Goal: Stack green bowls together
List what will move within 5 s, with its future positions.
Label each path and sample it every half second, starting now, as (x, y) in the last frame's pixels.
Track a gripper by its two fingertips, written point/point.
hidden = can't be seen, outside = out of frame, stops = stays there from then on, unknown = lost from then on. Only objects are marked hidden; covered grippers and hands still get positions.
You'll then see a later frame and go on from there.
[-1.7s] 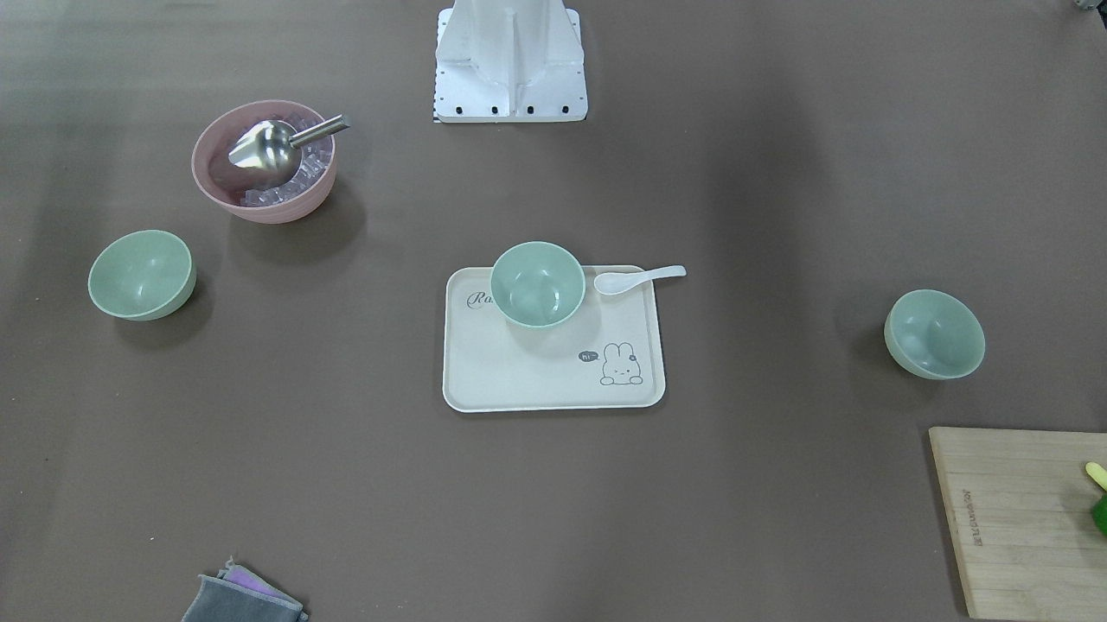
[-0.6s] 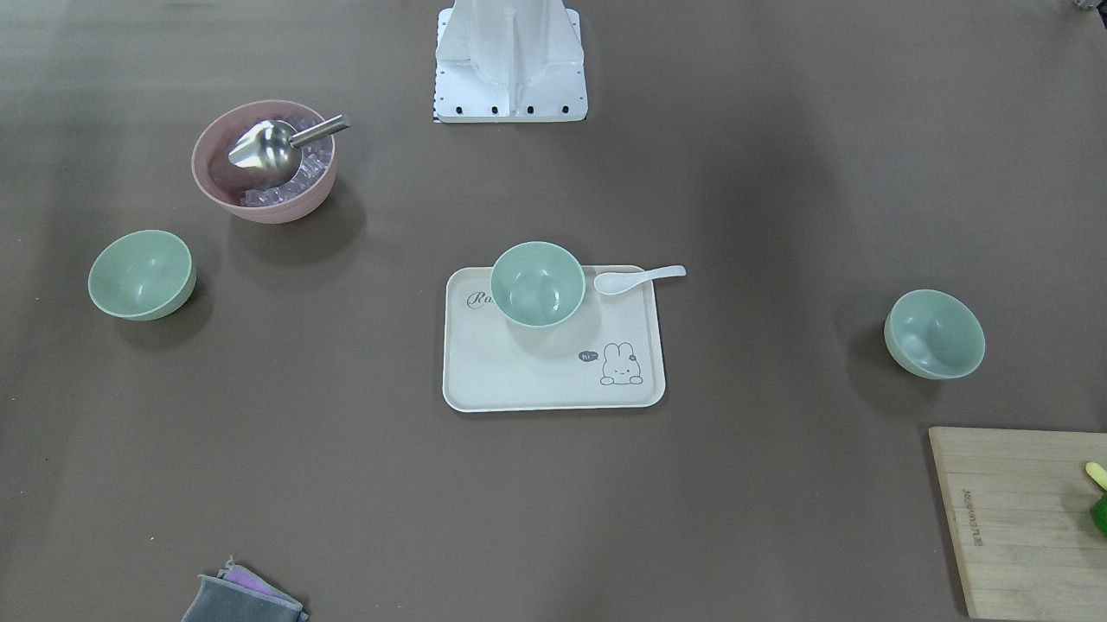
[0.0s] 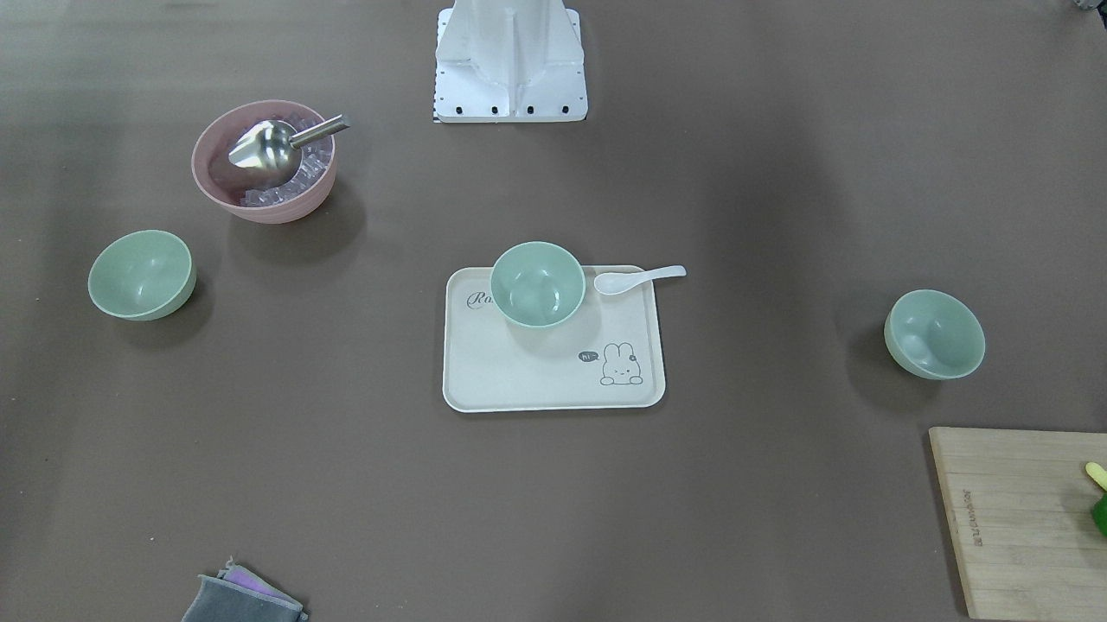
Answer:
green bowl: (934, 333) (934, 333) (934, 333) (934, 333) (934, 333) (934, 333) (934, 333) (934, 333) (934, 332) (911, 327) (830, 308)
robot's left gripper: outside outside outside/(1085, 259) (1076, 331)/(1010, 308) (1043, 350)/(985, 331) (1002, 353)/(966, 342) (989, 354)/(961, 345) (982, 354)/(958, 346) (978, 353)/(961, 348) (966, 352)/(963, 351) (938, 346)/(935, 345)
robot's right gripper: outside outside outside (97, 237)/(19, 251) (105, 260)/(25, 266) stops

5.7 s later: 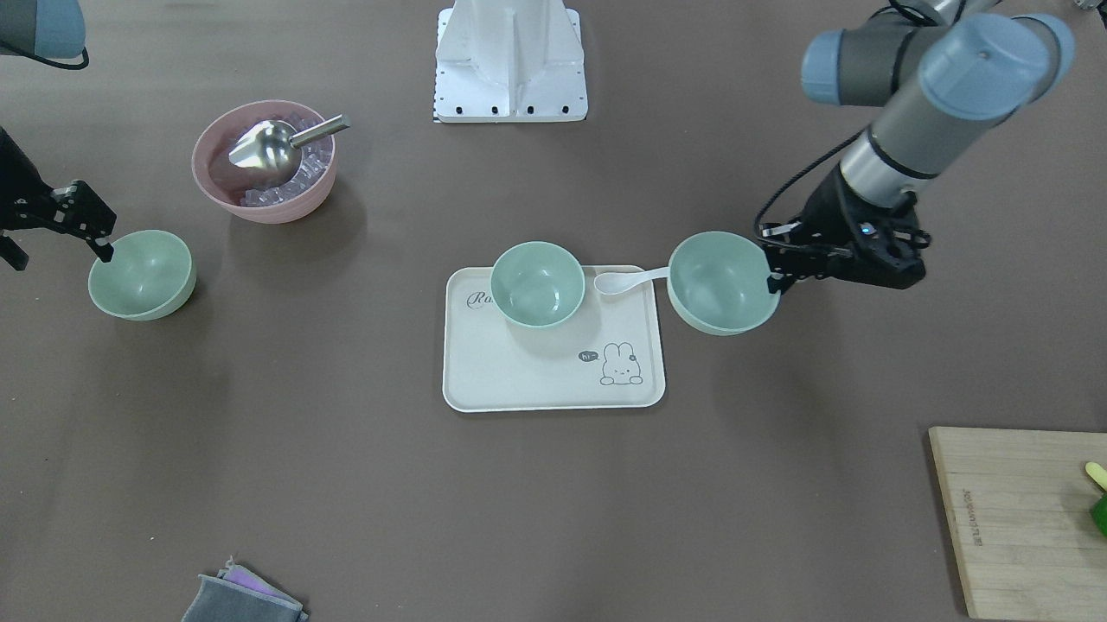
green bowl: (723, 283) (641, 274) (559, 265) (537, 266) (536, 271) (534, 275) stops
robot's left gripper: (780, 292)/(777, 291) (647, 263)/(644, 263) (591, 259)/(588, 259) (584, 262)/(581, 262) (581, 273)/(578, 273) (582, 275)/(579, 274) (584, 276)/(581, 276) (580, 278)/(577, 278) (579, 279)/(577, 279) (584, 277)/(565, 276) (630, 252)/(569, 247)

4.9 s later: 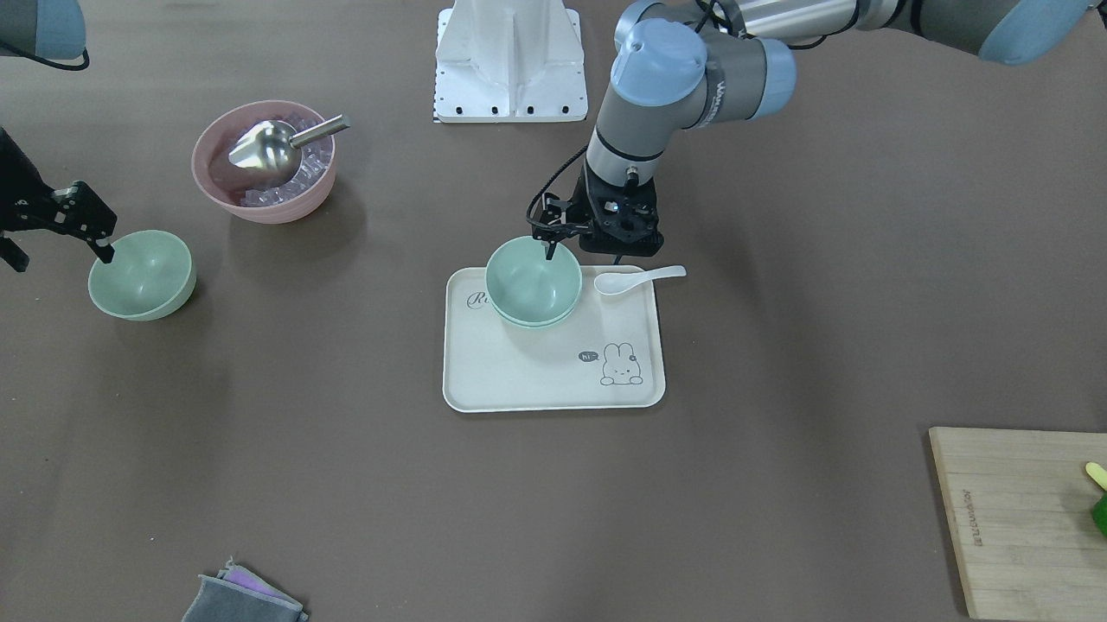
green bowl: (142, 275) (142, 275) (142, 275) (142, 275) (142, 275) (142, 275) (163, 275) (187, 275) (286, 275) (403, 260) (508, 246)
robot's left gripper: (621, 255)/(560, 249) (739, 259)/(672, 251) (993, 289)/(918, 268) outside/(1053, 253) outside/(1059, 242) outside/(1058, 240) outside/(1058, 240) outside/(1057, 240) outside/(1057, 239) outside/(1056, 234) outside/(1065, 214)
robot's right gripper: (108, 261)/(28, 268) (106, 265)/(27, 272) (100, 268)/(23, 278) (95, 287)/(26, 297) (126, 286)/(68, 293) (130, 281)/(82, 287) (115, 284)/(111, 285) (146, 290)/(142, 290) (271, 309)/(268, 310) (417, 277)/(414, 278) (464, 255)/(461, 255)

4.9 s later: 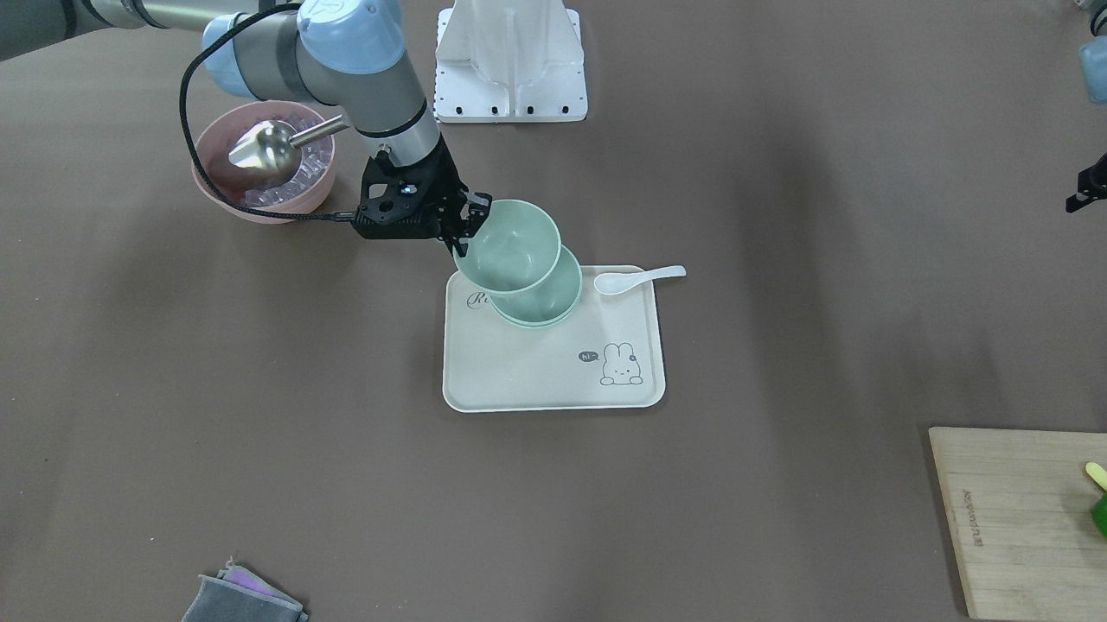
green bowl: (507, 247) (518, 240) (528, 244) (536, 256) (533, 266) stops
robot's right gripper: (462, 257)/(458, 257) (478, 246)/(475, 246) (493, 258)/(490, 257) (491, 265)/(488, 265) (487, 272)/(484, 272) (487, 276)/(484, 275) (488, 277)/(485, 276) (489, 275)/(486, 275) (489, 276)/(486, 275) (491, 275)/(485, 275) (516, 275)/(470, 272)

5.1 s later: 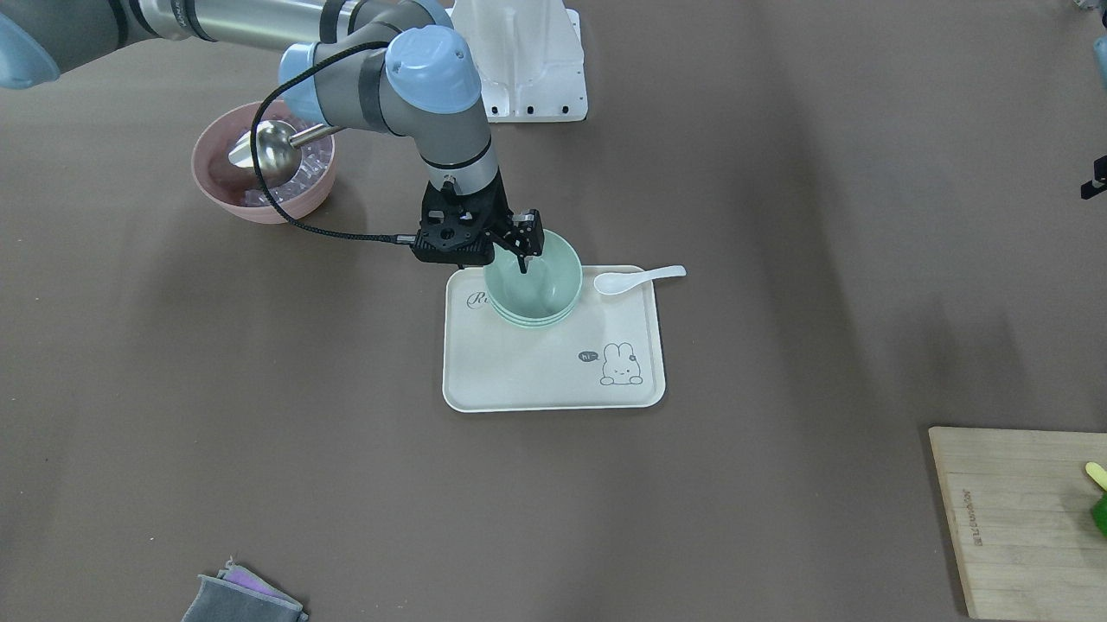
robot's left gripper: outside/(1078, 202) outside/(1087, 200) outside outside outside outside stops
robot's right gripper: (521, 273)/(466, 270) (490, 283)/(425, 281) (345, 297)/(276, 296) (190, 286)/(124, 280) outside outside outside outside outside stops

